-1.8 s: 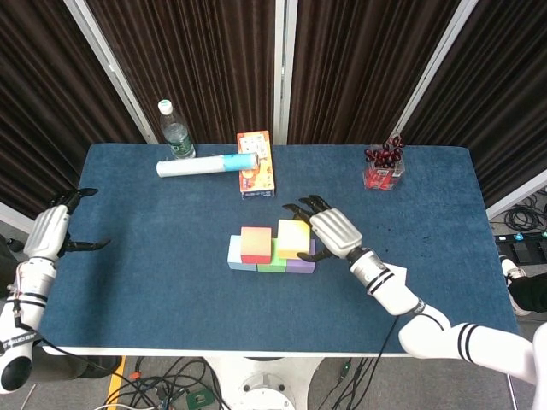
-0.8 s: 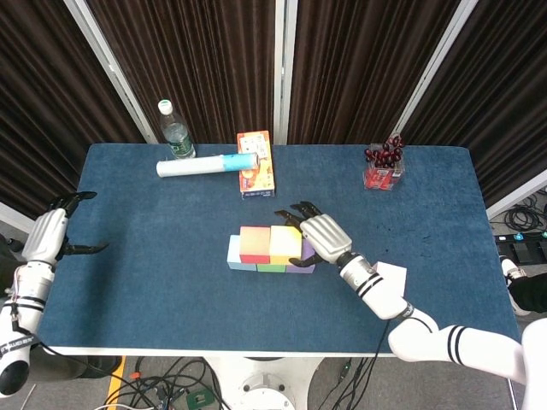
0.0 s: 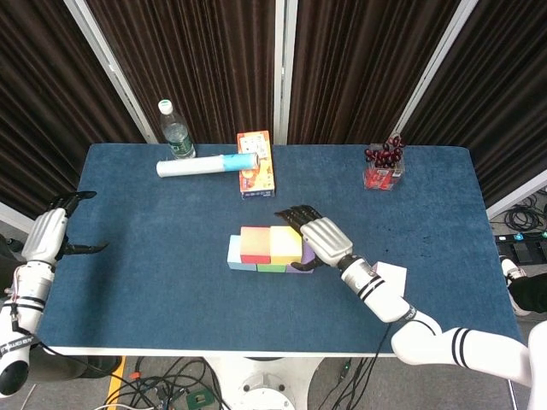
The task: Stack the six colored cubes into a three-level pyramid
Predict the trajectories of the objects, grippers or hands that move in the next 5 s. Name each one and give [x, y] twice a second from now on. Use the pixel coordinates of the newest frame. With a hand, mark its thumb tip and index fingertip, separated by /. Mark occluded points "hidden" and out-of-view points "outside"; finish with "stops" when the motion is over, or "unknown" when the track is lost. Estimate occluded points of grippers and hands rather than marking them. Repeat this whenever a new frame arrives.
pink cube: [386, 281] [386, 281] [386, 281] [386, 281] [386, 281] [385, 281] [371, 258] [350, 239] [332, 243] [335, 241] [336, 239]
left robot hand: [108, 244]/[97, 194] [100, 244]/[87, 194] [97, 251]/[86, 200] [99, 254]/[88, 203] [99, 255]/[88, 203] [100, 254]/[88, 202] [100, 255]/[89, 203] [100, 255]/[89, 204] [99, 255]/[87, 204] stops
right robot hand: [291, 264]/[274, 214] [338, 249]/[330, 191] [379, 284]/[363, 231] [398, 289]/[368, 244] [400, 289]/[367, 252] [395, 291]/[358, 260] [378, 271]/[355, 238] [355, 253]/[343, 217] [333, 259]/[318, 211] [340, 255]/[323, 206] [338, 252]/[325, 217]

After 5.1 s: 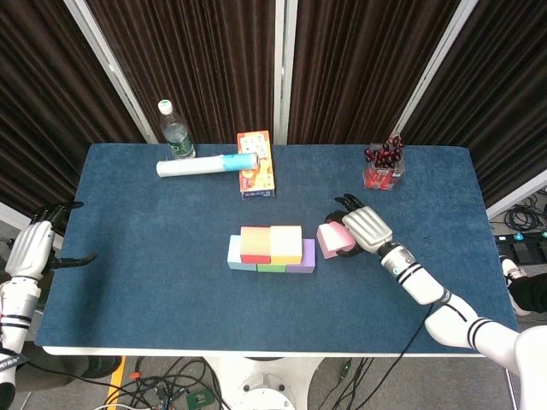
pink cube: [336, 239] [343, 226] [305, 222] [281, 230] [268, 235] [264, 235] [264, 235] [264, 235] [262, 232] [269, 228] [268, 231]
right robot hand: [337, 252]/[326, 220] [343, 243]/[333, 205] [305, 239]/[295, 199] [281, 246]/[270, 208] [268, 251]/[254, 206] [270, 253]/[249, 194] [278, 252]/[258, 191] [281, 255]/[256, 197] [271, 246]/[250, 199] [276, 243]/[262, 195] [273, 248]/[262, 198]

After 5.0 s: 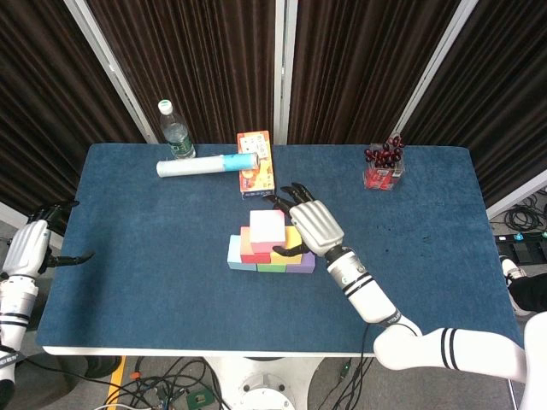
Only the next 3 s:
left robot hand: [94, 252]/[79, 202] [94, 253]/[79, 203] [94, 254]/[80, 204] [94, 254]/[79, 204] [87, 254]/[70, 204] [71, 255]/[52, 207] [62, 284]/[43, 236]
right robot hand: [273, 248]/[262, 198] [273, 249]/[262, 201] [272, 250]/[262, 201] [272, 251]/[261, 199] [290, 248]/[281, 190] [334, 237]/[332, 178] [399, 263]/[408, 205]

